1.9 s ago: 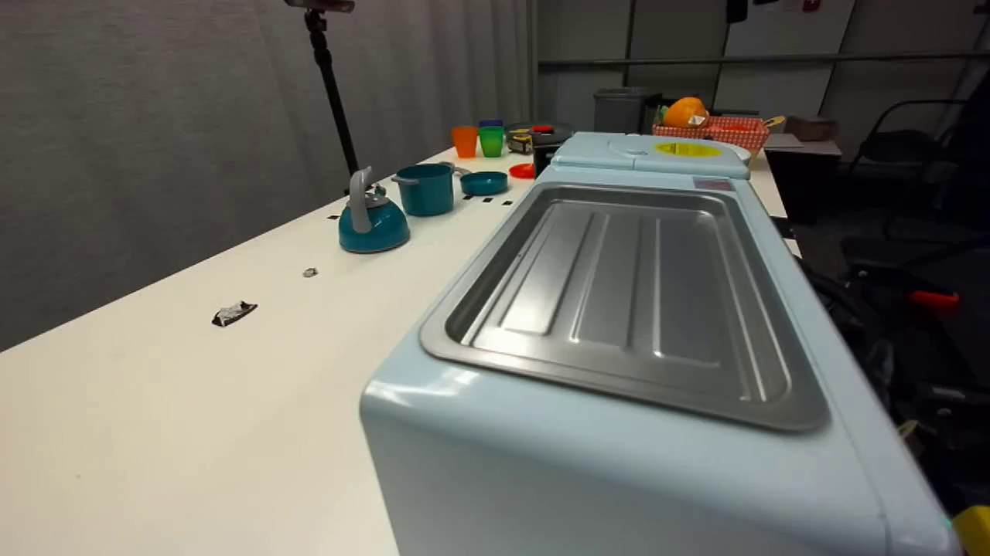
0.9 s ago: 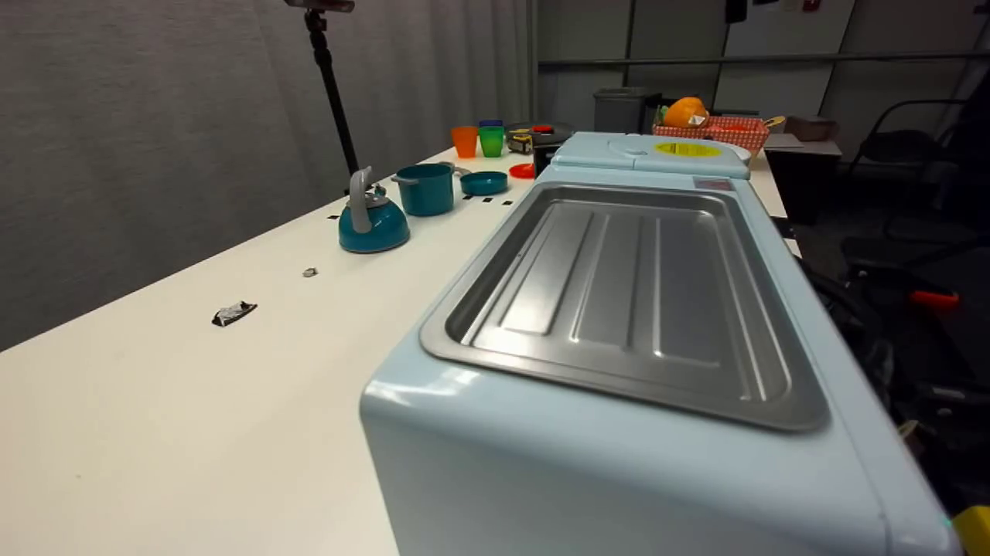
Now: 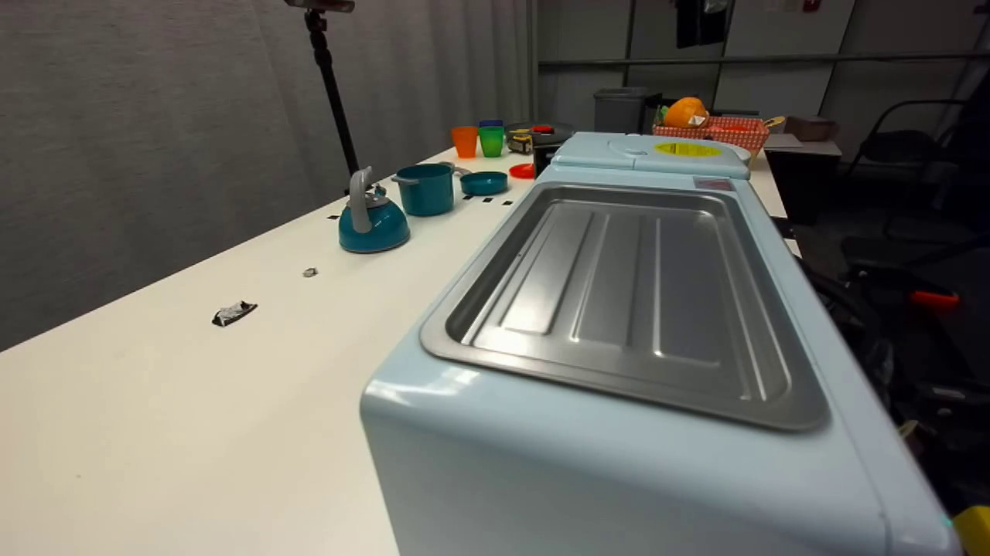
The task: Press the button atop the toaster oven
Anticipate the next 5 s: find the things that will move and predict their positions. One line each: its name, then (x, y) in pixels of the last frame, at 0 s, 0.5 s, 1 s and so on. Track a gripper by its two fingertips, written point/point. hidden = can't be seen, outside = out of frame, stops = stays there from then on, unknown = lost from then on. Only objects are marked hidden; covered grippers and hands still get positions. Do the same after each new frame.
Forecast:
gripper: (687, 50)/(709, 48) (659, 73)/(660, 82) (659, 76)/(657, 86) (659, 76)/(658, 86) (657, 78)/(645, 90) (643, 90)/(615, 105) (630, 117)/(614, 125) (626, 129)/(625, 129) (631, 142)/(631, 142) stops

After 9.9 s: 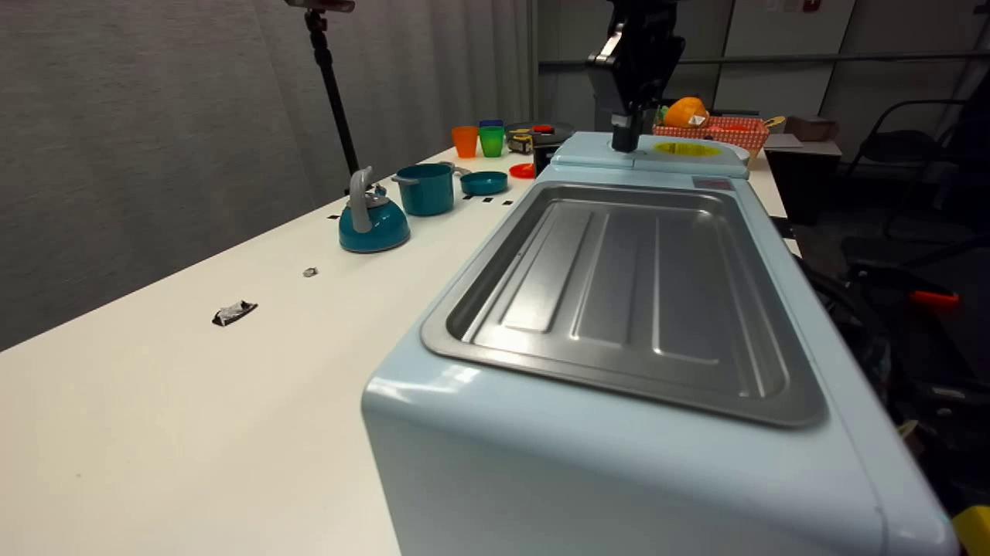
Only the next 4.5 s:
gripper: (623, 150)/(623, 151) (623, 150)/(623, 150) (623, 146)/(622, 146) (621, 132)/(620, 133) (619, 84)/(619, 85) (624, 38)/(624, 38) (640, 22)/(625, 29) (658, 2)/(633, 16) outside/(643, 12) outside/(644, 12)

